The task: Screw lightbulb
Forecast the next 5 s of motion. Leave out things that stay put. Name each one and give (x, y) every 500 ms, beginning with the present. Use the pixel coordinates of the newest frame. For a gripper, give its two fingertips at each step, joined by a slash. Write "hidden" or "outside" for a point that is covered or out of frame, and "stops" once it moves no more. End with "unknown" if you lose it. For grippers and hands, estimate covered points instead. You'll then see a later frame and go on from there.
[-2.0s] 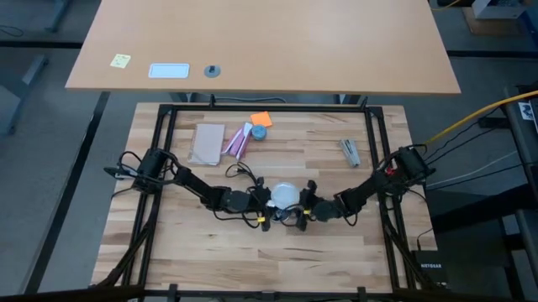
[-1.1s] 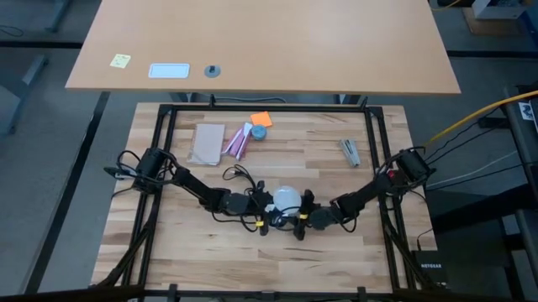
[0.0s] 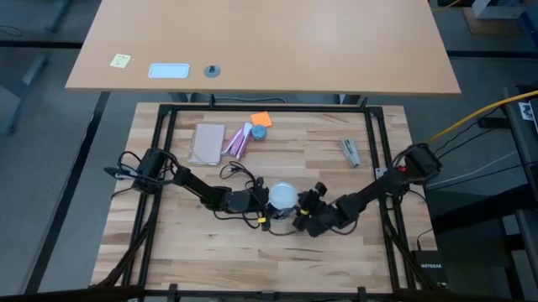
robot's right gripper: (290, 204)/(296, 196) (288, 210)/(292, 201) (288, 218)/(292, 209) (291, 203)/(297, 196) (284, 210)/(289, 203) (282, 220)/(287, 213) (271, 225)/(277, 218) (280, 225)/(286, 218) (293, 207)/(300, 200) (284, 207)/(291, 199) (282, 215)/(288, 207)

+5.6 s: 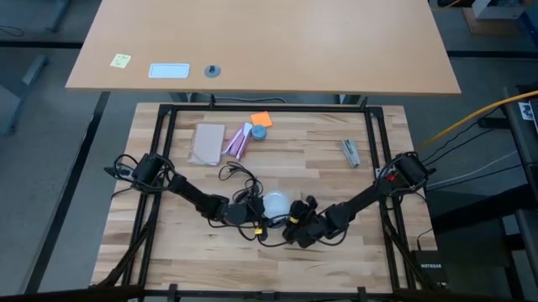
chrome lamp base: (275, 216) (272, 217) (271, 215) (271, 214) (270, 214) (272, 211) (275, 214) (277, 231) stops
black power cord: (240, 178) (239, 178) (239, 176) (239, 175) (239, 175) (239, 173) (244, 175) (254, 184) (254, 186) stops
robot's left gripper: (280, 207)/(282, 216) (279, 205)/(281, 213) (278, 201)/(281, 209) (281, 202)/(283, 209) (282, 200)/(285, 208) (283, 191)/(286, 198) (289, 201)/(290, 210) (292, 213)/(291, 221) stops
robot's right gripper: (282, 220)/(288, 212) (272, 227)/(278, 220) (271, 236)/(276, 229) (276, 237)/(282, 229) (279, 237)/(284, 228) (282, 236)/(287, 226) (303, 219)/(307, 210) (290, 233)/(291, 223) (288, 231)/(288, 222) (285, 234)/(286, 224) (284, 234)/(284, 230)

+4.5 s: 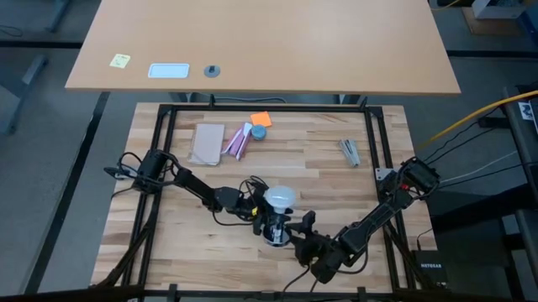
white light bulb: (280, 200) (279, 202) (279, 201) (279, 198) (280, 196) (280, 197) (280, 200) (282, 176) (282, 184) (280, 215) (280, 216)
chrome lamp base: (277, 232) (277, 234) (280, 234) (285, 232) (286, 229) (284, 229) (279, 231) (286, 202) (285, 202) (278, 221) (278, 221)
black power cord: (254, 188) (254, 190) (255, 191) (255, 191) (257, 189) (258, 189) (258, 190) (261, 179) (265, 177) (271, 182) (272, 182)
robot's left gripper: (293, 212)/(291, 218) (293, 212)/(291, 218) (292, 215)/(292, 219) (293, 210)/(293, 213) (291, 209)/(293, 211) (286, 213)/(289, 213) (283, 213)/(286, 214) (292, 183)/(294, 186) (293, 191)/(293, 198) (286, 215)/(286, 222) (285, 217)/(285, 224)
robot's right gripper: (285, 234)/(286, 224) (284, 234)/(284, 230) (288, 236)/(287, 232) (294, 233)/(293, 230) (299, 232)/(297, 228) (301, 231)/(299, 228) (301, 223)/(297, 216) (303, 216)/(300, 207) (312, 218)/(314, 209) (291, 213)/(295, 206) (283, 210)/(287, 203)

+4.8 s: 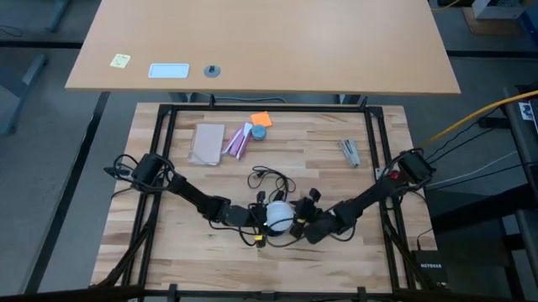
black power cord: (272, 182) (272, 182) (270, 182) (267, 183) (292, 189) (303, 193) (309, 196) (312, 207) (314, 220) (320, 225) (326, 229)
robot's left gripper: (285, 217)/(285, 224) (285, 217)/(285, 224) (284, 217)/(285, 224) (284, 214)/(285, 221) (282, 208)/(284, 215) (281, 202)/(284, 209) (281, 209)/(283, 216) (282, 207)/(283, 215) (282, 205)/(284, 212) stops
robot's right gripper: (285, 209)/(289, 202) (281, 207)/(285, 201) (280, 204)/(284, 199) (284, 205)/(284, 204) (291, 222)/(291, 222) (274, 240)/(274, 240) (288, 219)/(288, 219) (276, 229)/(276, 229) (268, 235)/(268, 235) (276, 232)/(276, 232) (290, 223)/(290, 223)

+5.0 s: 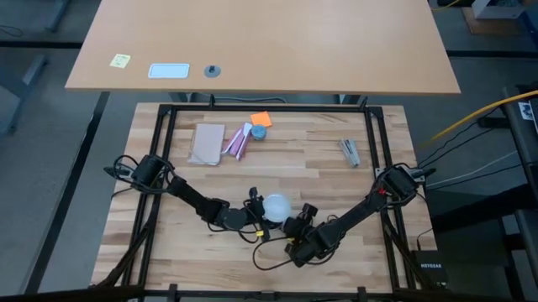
black power cord: (326, 229) (328, 235) (328, 236) (319, 244) (311, 252) (304, 256) (297, 257) (291, 258) (278, 263) (266, 268) (263, 269)
robot's right gripper: (290, 223)/(290, 223) (295, 221)/(295, 220) (295, 221)/(296, 221) (287, 227)/(287, 227) (264, 241)/(264, 241) (275, 228)/(275, 228) (288, 207)/(288, 207) (281, 217)/(282, 216) (274, 228)/(274, 228) (289, 208)/(289, 207) (280, 205)/(280, 205)

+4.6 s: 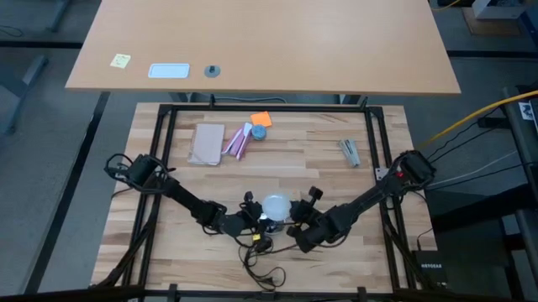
black power cord: (263, 269) (263, 269) (263, 269) (263, 269) (263, 269) (263, 269) (264, 269) (257, 267) (240, 260) (238, 257) (236, 259)
robot's right gripper: (289, 202)/(289, 202) (281, 205)/(281, 205) (299, 205)/(299, 205) (330, 188)/(330, 188) (341, 181)/(341, 181) (316, 199)/(316, 199) (291, 209)/(291, 209) (279, 214)/(279, 214) (279, 224)/(279, 224) (278, 230)/(278, 230) (284, 208)/(284, 208)

